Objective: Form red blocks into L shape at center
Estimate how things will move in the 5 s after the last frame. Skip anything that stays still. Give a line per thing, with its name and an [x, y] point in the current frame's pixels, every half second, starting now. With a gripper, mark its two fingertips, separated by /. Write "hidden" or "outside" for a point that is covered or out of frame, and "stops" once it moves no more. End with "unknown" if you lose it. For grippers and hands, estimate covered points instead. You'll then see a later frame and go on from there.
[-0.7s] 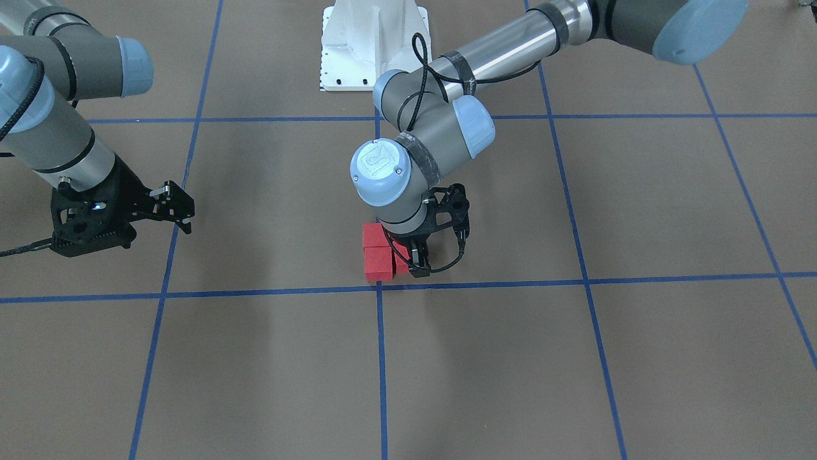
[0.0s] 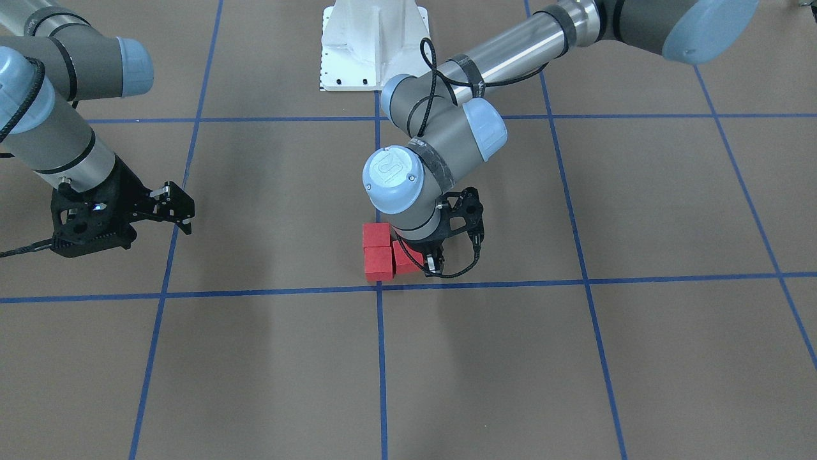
robot's left gripper: [438, 247]/[440, 263] [440, 251]/[440, 251] [431, 251]/[431, 251] [423, 254]/[423, 254] [431, 258]/[431, 258] [468, 254]/[468, 254] [538, 249]/[536, 253] [661, 197]/[632, 216] [761, 177]/[710, 190] outside/[802, 166] outside
robot's right gripper: [187, 231]/[131, 244] [187, 230]/[132, 244] [188, 230]/[132, 243] [188, 229]/[132, 242] [189, 228]/[133, 242] [187, 228]/[130, 241] [147, 239]/[87, 248] [52, 250]/outside outside outside outside

